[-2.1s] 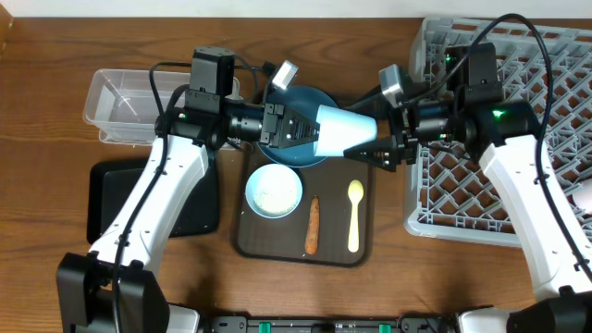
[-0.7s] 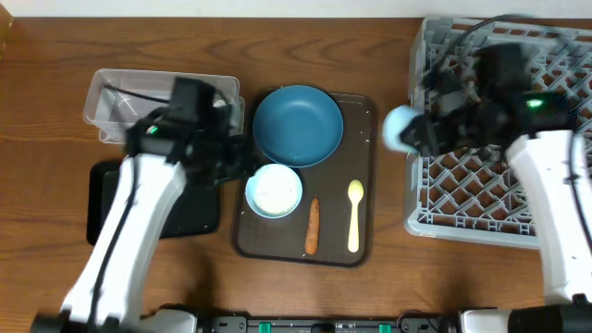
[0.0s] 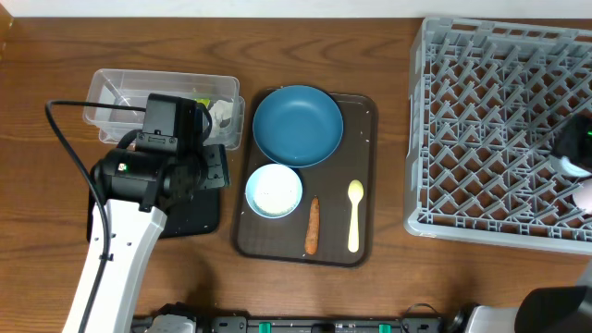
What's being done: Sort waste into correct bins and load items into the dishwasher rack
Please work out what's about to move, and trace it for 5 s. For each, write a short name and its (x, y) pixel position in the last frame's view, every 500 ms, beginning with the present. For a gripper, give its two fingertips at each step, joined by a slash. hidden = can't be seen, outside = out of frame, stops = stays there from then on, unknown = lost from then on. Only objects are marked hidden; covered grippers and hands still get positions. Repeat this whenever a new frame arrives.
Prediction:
light blue cup: (571, 164) (566, 181) (548, 190) stops
dark blue plate: (298, 126) (298, 126) (298, 126) (298, 126) (298, 126) (298, 126) (298, 126) (314, 119) (399, 74) (520, 39) hidden
robot's right gripper: (565, 150)/outside (561, 169)/(589, 185) (543, 169)/(586, 194) (530, 162)/(568, 188) (449, 90)/(490, 96) (337, 101)/(370, 95) (337, 124)/(351, 123) (352, 119)/(352, 119) (471, 40)/(471, 40) outside outside

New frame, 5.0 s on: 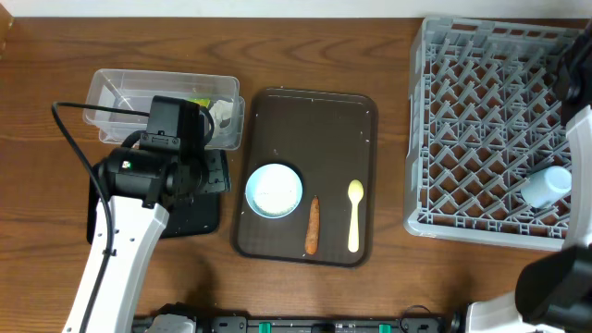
robot's right gripper: outside outside outside outside (581, 68)/outside (475, 103)/(475, 103) (450, 133)/(450, 133) (427, 145)/(427, 145) (424, 152)/(424, 152) (417, 150)/(417, 150) (416, 166)/(416, 166)

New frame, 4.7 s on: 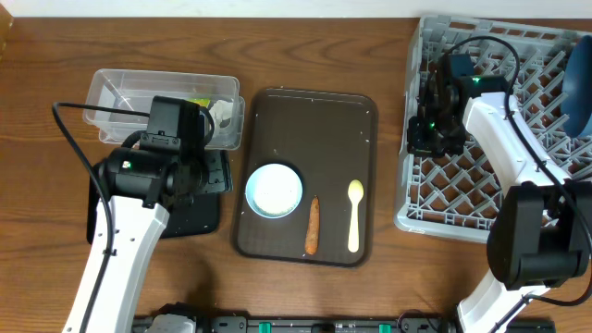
robot's left gripper: (195, 177)/(226, 173) (195, 177)/(226, 173) (195, 178)/(226, 173) (195, 178)/(226, 173) (195, 178)/(226, 173) (195, 178)/(226, 173) (195, 178)/(226, 173) (195, 178)/(226, 173) (193, 178)/(227, 173) (217, 165)/(252, 164) (271, 173)/(302, 179)
robot's right gripper: (414, 154)/(414, 154) (426, 175)/(426, 175) (438, 184)/(438, 184) (439, 188)/(439, 188) (436, 190)/(436, 190) (438, 194)/(438, 194) (441, 199)/(441, 199) (441, 203)/(441, 203) (435, 182)/(443, 183) (436, 138)/(487, 141) (442, 154)/(492, 159)

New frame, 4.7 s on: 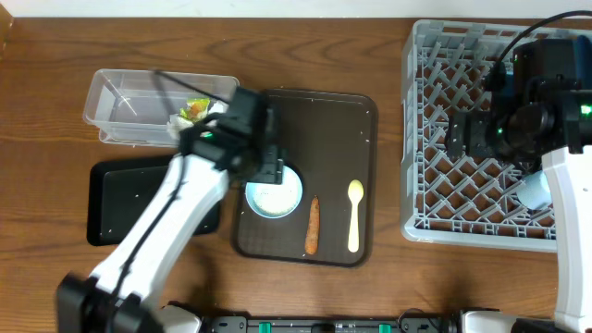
light blue bowl: (274, 191) (274, 191) (274, 191) (274, 191) (273, 183) (261, 185) (220, 182) (170, 179) (189, 177) (174, 172) (172, 172)
white rice: (275, 192) (275, 192) (275, 192) (275, 192) (274, 186) (262, 187) (219, 186) (167, 186) (178, 197) (169, 209) (170, 209)
robot's left gripper: (245, 165)/(279, 168) (277, 177)/(307, 182) (292, 181)/(314, 185) (296, 184)/(311, 187) (300, 188)/(301, 189) (288, 192)/(289, 192) (230, 177)/(231, 177) (191, 164)/(191, 163) (192, 164)/(192, 164) (169, 158)/(169, 157) (166, 158)/(166, 157)
robot's right gripper: (446, 142)/(500, 147) (440, 160)/(489, 165) stops

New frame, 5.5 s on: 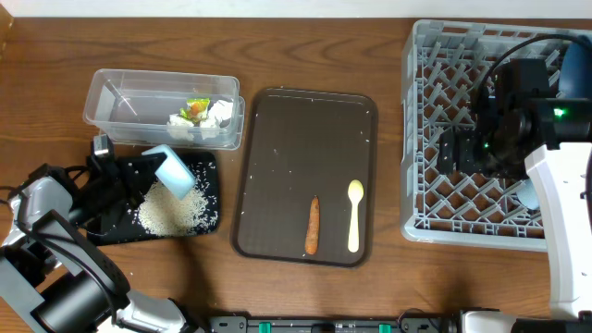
light blue bowl: (170, 171) (171, 172) (171, 173) (227, 170) (283, 167) (317, 166) (319, 166) stops
robot's left gripper: (165, 157)/(165, 156) (164, 156)/(163, 155) (166, 159)/(166, 158) (211, 167)/(212, 166) (287, 162)/(289, 162) (322, 167)/(326, 168) (263, 181)/(275, 181) (206, 203)/(222, 199) stops
robot's right gripper: (439, 163)/(489, 168) (439, 163)/(489, 168) (439, 163)/(489, 168) (439, 163)/(489, 168) (439, 163)/(489, 168) (438, 163)/(490, 168) (415, 142)/(463, 145) (340, 140)/(371, 134) (343, 164)/(350, 164) (345, 166)/(349, 166) (343, 158)/(348, 158)

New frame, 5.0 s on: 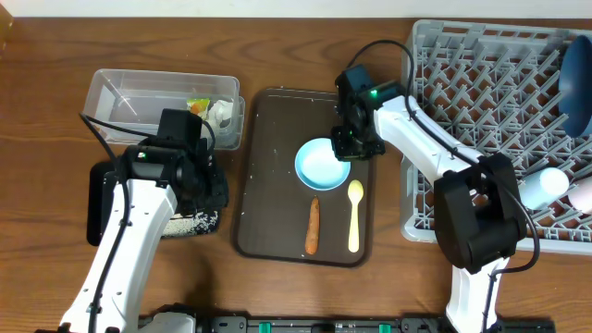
light blue bowl: (322, 164) (326, 164) (327, 163) (341, 139) (374, 109) (485, 59) (528, 62) (528, 75) (519, 88) (505, 98) (488, 115)
robot's right gripper: (343, 158)/(348, 158) (350, 162)/(354, 162) (351, 161)/(353, 161) (353, 164)/(353, 164) (401, 99)/(401, 99) (505, 59)/(505, 59) (550, 63)/(550, 63) (549, 74)/(549, 74) (532, 86)/(532, 86) (518, 107)/(518, 107) (483, 140)/(506, 137)

